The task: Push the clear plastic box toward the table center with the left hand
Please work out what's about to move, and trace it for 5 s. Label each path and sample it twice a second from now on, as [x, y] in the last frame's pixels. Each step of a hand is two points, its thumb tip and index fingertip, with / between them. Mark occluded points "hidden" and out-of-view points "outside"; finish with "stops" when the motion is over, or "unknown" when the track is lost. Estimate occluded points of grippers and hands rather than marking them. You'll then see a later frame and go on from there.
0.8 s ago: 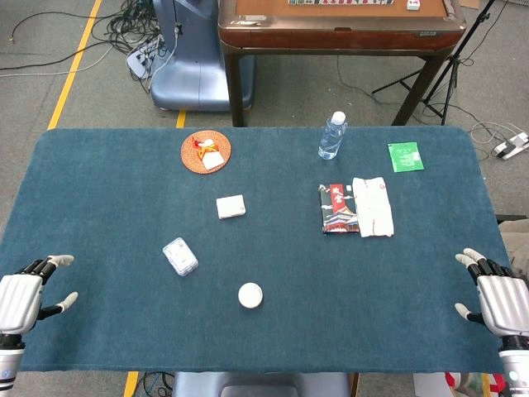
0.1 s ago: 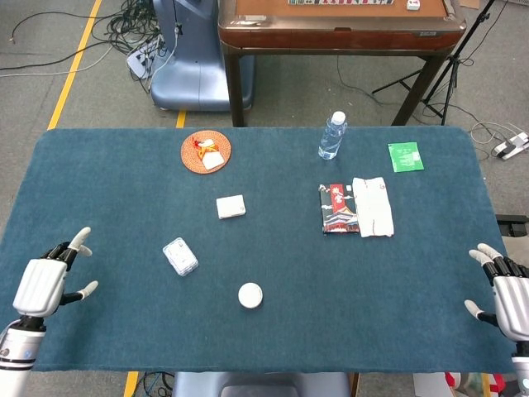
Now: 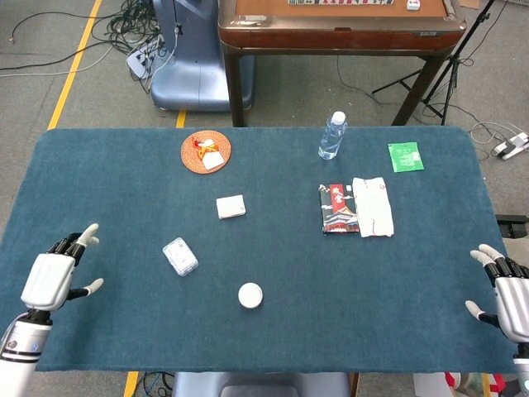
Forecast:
clear plastic box: [180, 256] [180, 256] [180, 256] [180, 256] [180, 256] [186, 257] [199, 255] [214, 252] [227, 248] [236, 246] [238, 246]
left robot hand: [102, 281]/[97, 225] [129, 265]/[133, 212] [141, 265]/[149, 213] [150, 264]/[159, 213] [155, 259]/[165, 209] [168, 258]/[178, 209] [184, 258]/[196, 209] [199, 256]/[213, 208] [214, 254]/[229, 207] [229, 255]/[247, 209] [206, 260]/[223, 211]
right robot hand: [467, 303]/[472, 252] [470, 302]/[475, 251] [470, 302]/[476, 251] [469, 303]/[474, 252] [471, 303]/[477, 252] [472, 302]/[479, 252] [474, 302]/[481, 251] stops

